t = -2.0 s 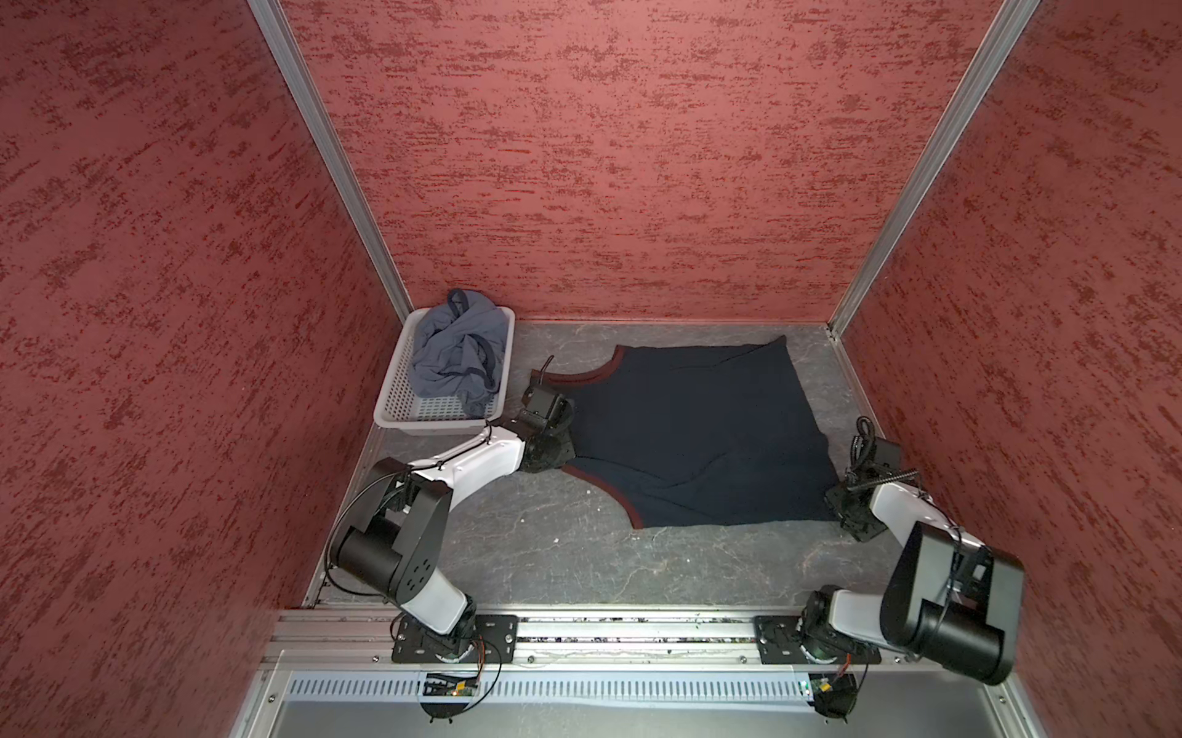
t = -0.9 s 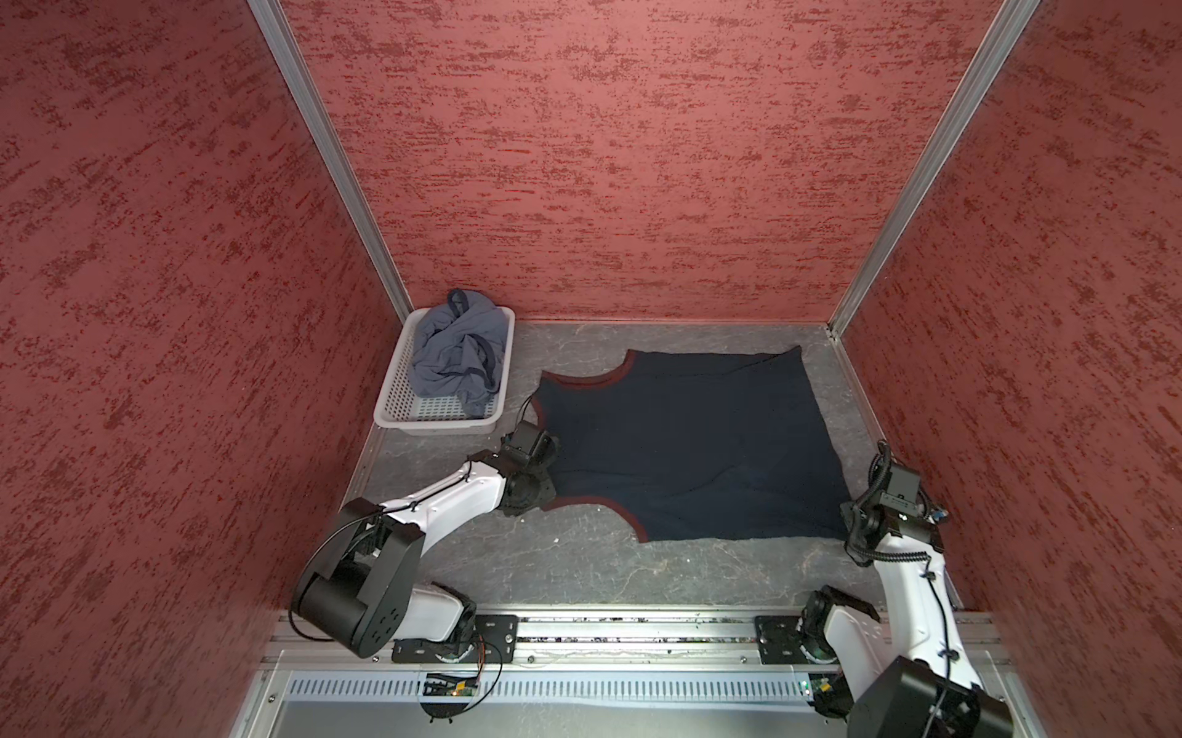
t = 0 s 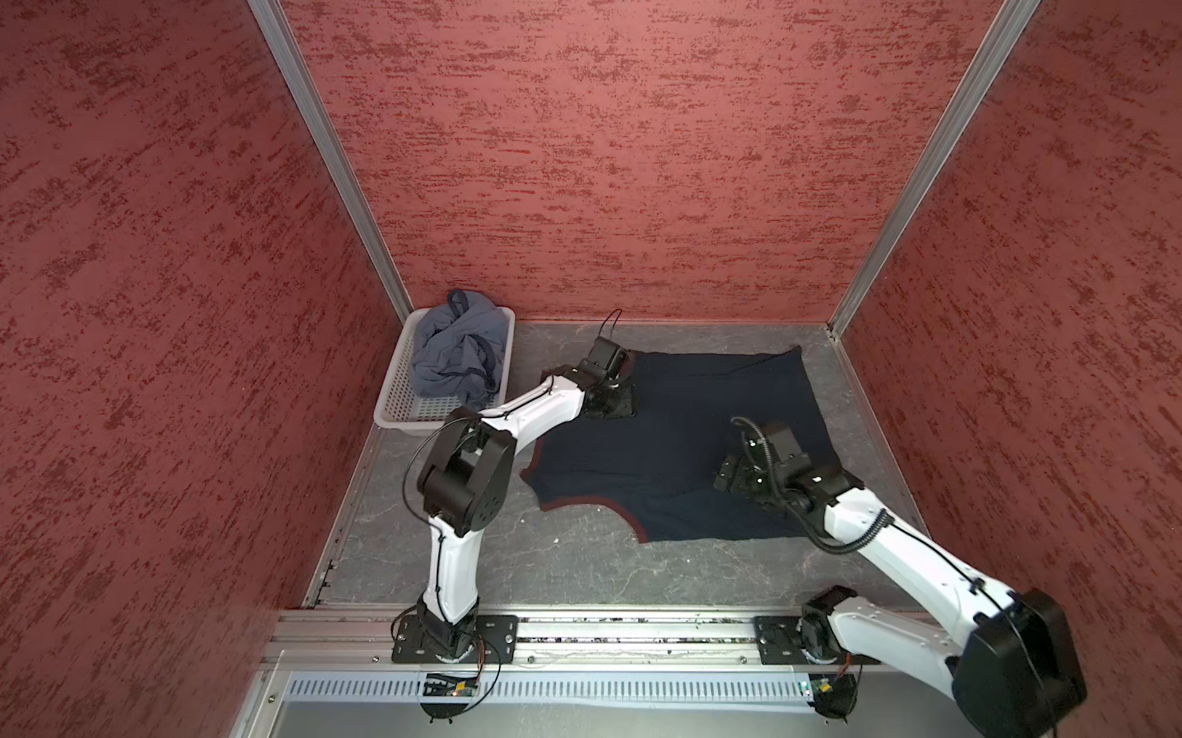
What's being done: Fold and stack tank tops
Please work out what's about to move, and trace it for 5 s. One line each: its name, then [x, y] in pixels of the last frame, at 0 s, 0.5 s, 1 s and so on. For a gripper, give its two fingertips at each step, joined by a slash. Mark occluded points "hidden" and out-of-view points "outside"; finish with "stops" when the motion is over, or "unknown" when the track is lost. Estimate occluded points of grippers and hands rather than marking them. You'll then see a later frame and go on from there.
robot's left gripper: [613, 407]/[636, 406] [643, 392]/[664, 391] [626, 378]/[647, 374] [612, 382]/[638, 377] [576, 363]/[600, 362] [584, 377]/[601, 380] [567, 379]/[586, 382] [546, 372]/[563, 374] [553, 382]/[558, 382] [543, 373]/[543, 373] [543, 361]/[555, 358]
robot's right gripper: [713, 475]/[755, 495] [673, 506]/[714, 518] [682, 521]/[714, 531] [695, 521]/[727, 531] [695, 503]/[727, 514] [690, 510]/[720, 521] stops

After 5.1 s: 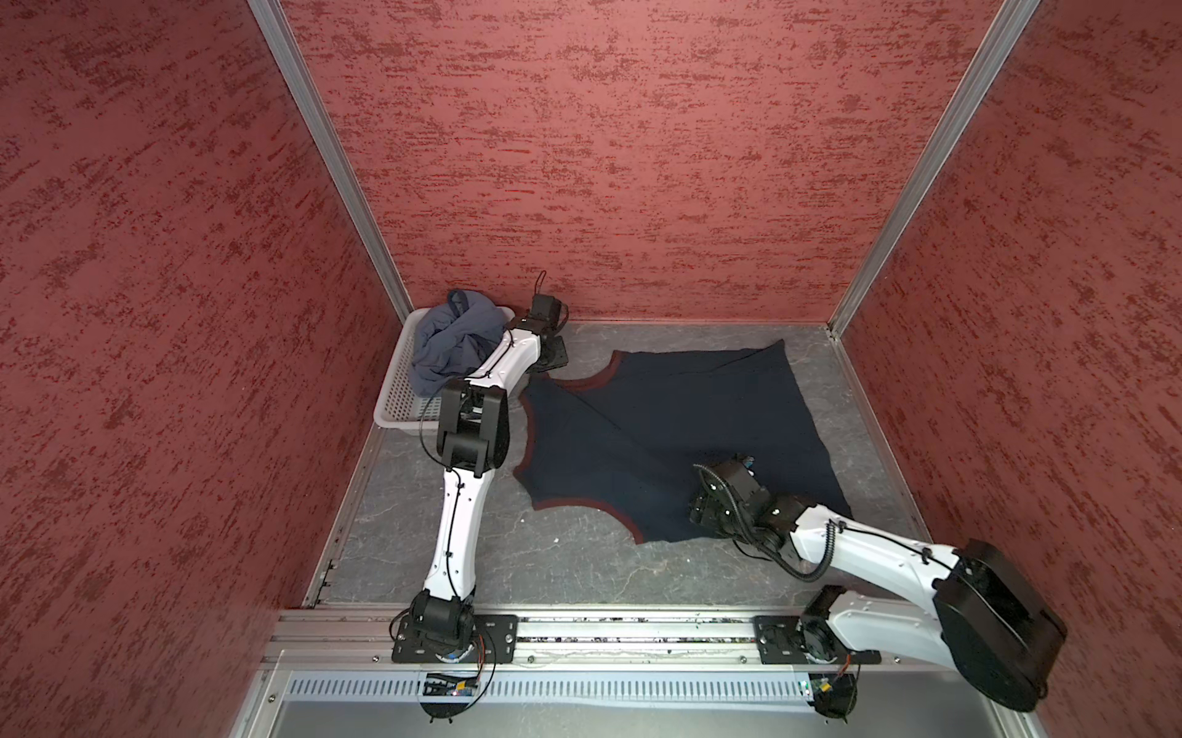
navy tank top with red trim: [680, 445] [682, 448] [682, 448] [680, 451] [678, 453] [678, 454] [679, 455] [687, 462] [690, 478] stops
robot's left gripper: [540, 365]/[558, 361] [523, 416]/[554, 405] [514, 513]/[536, 504] [534, 505]/[538, 503] [500, 535]/[522, 528] [535, 458]/[569, 449] [578, 441]/[607, 434] [580, 444]/[611, 437] [591, 455]/[624, 449] [611, 365]/[639, 359] [623, 377]/[639, 374]
robot's right gripper: [690, 507]/[722, 520] [700, 492]/[737, 504] [698, 484]/[735, 495] [700, 490]/[735, 501] [710, 489]/[746, 502] [730, 443]/[766, 459] [742, 436]/[775, 455] [757, 447]/[791, 475] [771, 461]/[806, 491] [775, 373]/[810, 397] [795, 366]/[827, 387]

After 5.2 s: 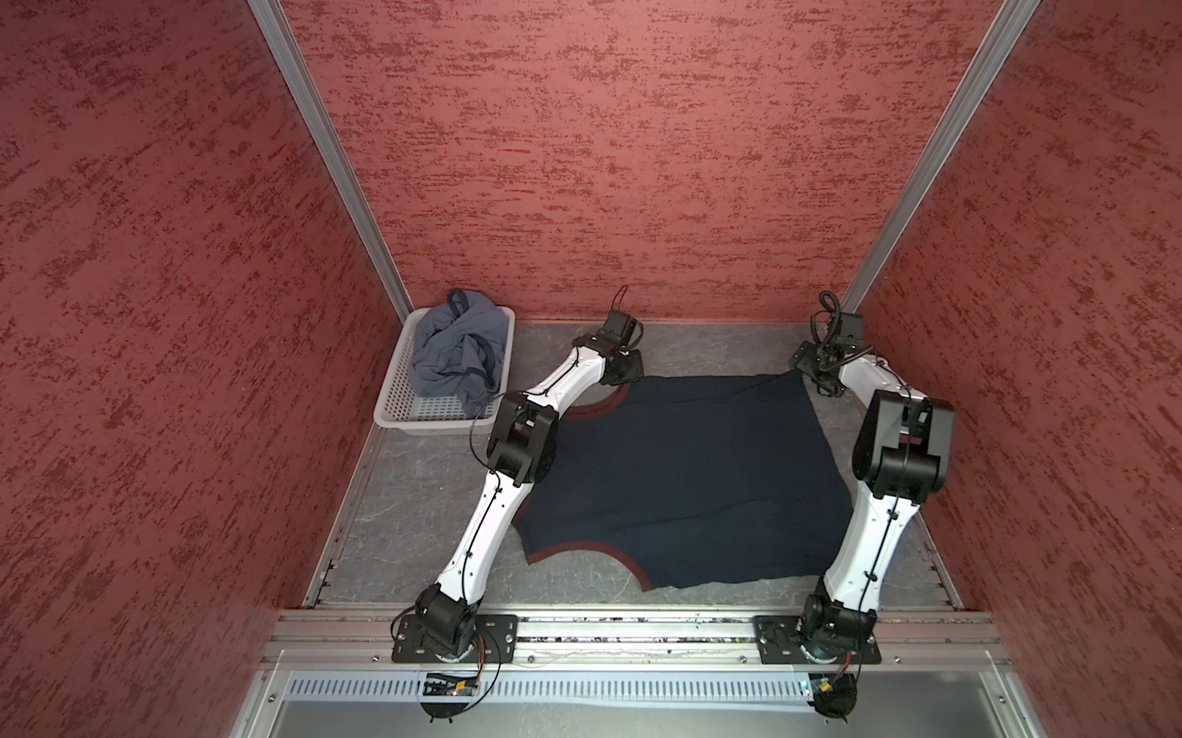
robot's left gripper: [628, 375]/[637, 373] [630, 376]/[634, 375] [633, 372]/[634, 372] [621, 369]/[622, 369] [623, 377]/[623, 377] [622, 403]/[623, 403] [627, 425]/[628, 425] [625, 427]/[626, 426] [624, 429]/[625, 429] [625, 423]/[625, 423] [621, 373]/[621, 373]
robot's right gripper: [797, 361]/[827, 381] [791, 364]/[807, 374] [797, 369]/[800, 371] [805, 369]/[807, 370] [808, 374]/[810, 375] [821, 382]/[824, 384] [810, 391]/[821, 402] [803, 387]/[815, 400] [796, 394]/[805, 403] [800, 403]/[801, 403] [809, 360]/[809, 360]

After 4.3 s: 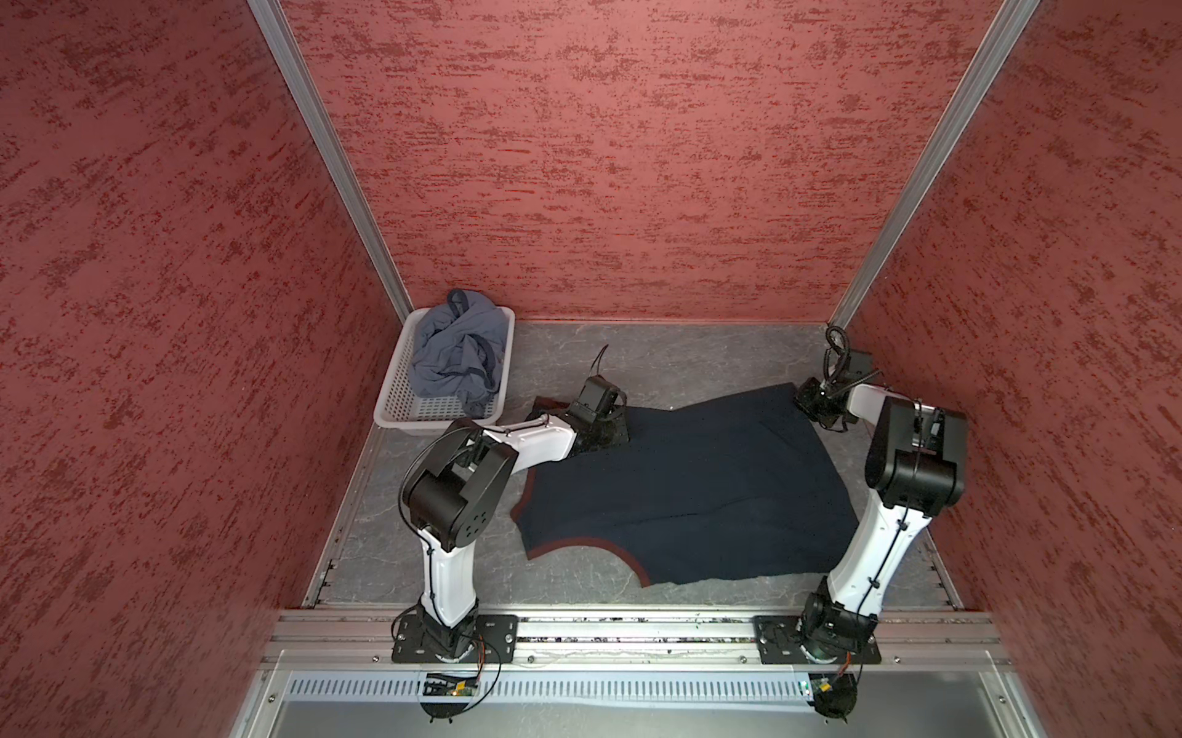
navy tank top with red trim: [693, 489] [691, 473] [691, 464] [691, 465] [691, 467] [696, 474] stops
robot's left gripper: [623, 431]/[623, 431] [624, 392]/[624, 392] [620, 375]/[621, 374] [624, 374]/[624, 374] [622, 382]/[622, 382] [634, 417]/[635, 417] [633, 443]/[634, 443] [639, 441]/[640, 441] [630, 453]/[640, 451] [630, 421]/[652, 418] [640, 439]/[662, 437]
robot's right gripper: [795, 402]/[798, 405] [808, 379]/[808, 380] [800, 362]/[803, 365] [795, 356]/[800, 359] [799, 360]/[799, 360] [816, 379]/[817, 380] [820, 402]/[820, 402] [824, 406]/[825, 407] [821, 406]/[834, 422] [819, 380]/[839, 402] [779, 393]/[798, 413]

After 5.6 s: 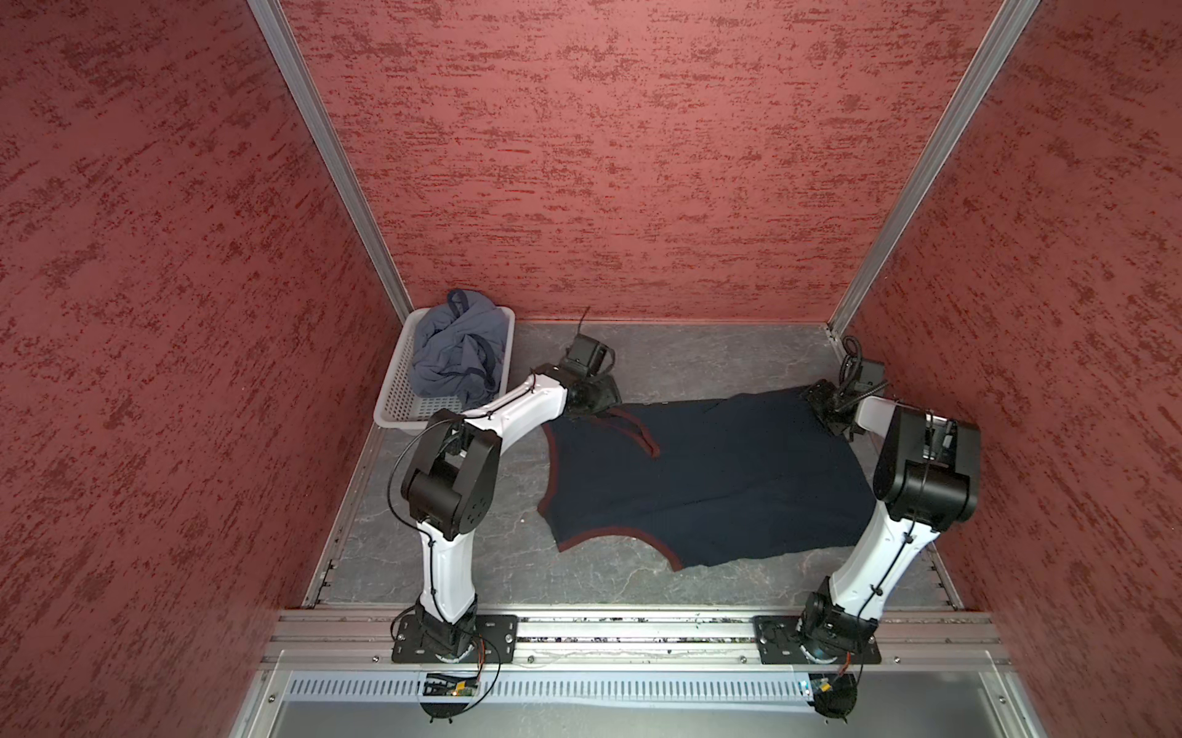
robot's left gripper: [590, 407]/[617, 397] [555, 398]/[579, 388] [555, 398]/[570, 392] [557, 400]/[558, 399] [550, 425]/[552, 425] [536, 430]/[549, 425] [553, 408]/[567, 403] [559, 414]/[571, 409] [549, 433]/[553, 431] stops
robot's right gripper: [804, 396]/[821, 418] [804, 396]/[821, 418] [805, 396]/[821, 418] [806, 397]/[822, 418] [806, 398]/[822, 419] [810, 403]/[826, 424] [808, 397]/[829, 424] [778, 397]/[801, 419] [782, 402]/[804, 422] [795, 412]/[814, 431] [735, 392]/[761, 404]

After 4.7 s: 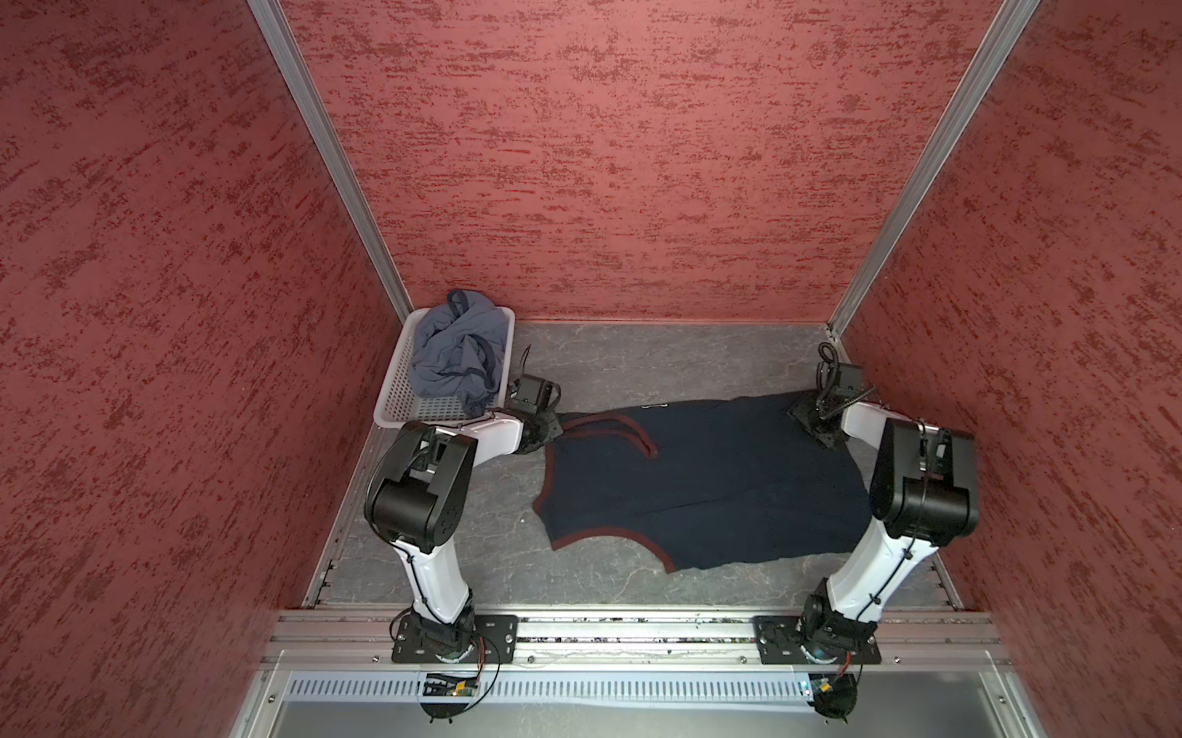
navy tank top with red trim: [711, 483] [711, 483] [711, 483] [711, 483] [711, 483] [711, 483] [711, 483] [709, 480] [702, 455] [698, 441] [698, 441]
robot's left gripper: [545, 432]/[546, 431] [547, 431]/[548, 431] [547, 431]/[548, 431] [547, 431]/[548, 430] [544, 431]/[545, 430] [538, 433]/[547, 428] [543, 408]/[561, 400] [594, 418]/[612, 414] [589, 393]/[604, 388] [579, 376]/[601, 368] [545, 466]/[570, 456]
robot's right gripper: [792, 412]/[812, 431] [672, 410]/[698, 414] [641, 441]/[661, 439] [650, 443]/[656, 442] [661, 452]/[662, 452] [655, 457]/[666, 455] [658, 439]/[693, 437] [721, 430]/[753, 440] [721, 405]/[751, 417] [719, 395]/[750, 408] [728, 450]/[762, 463]

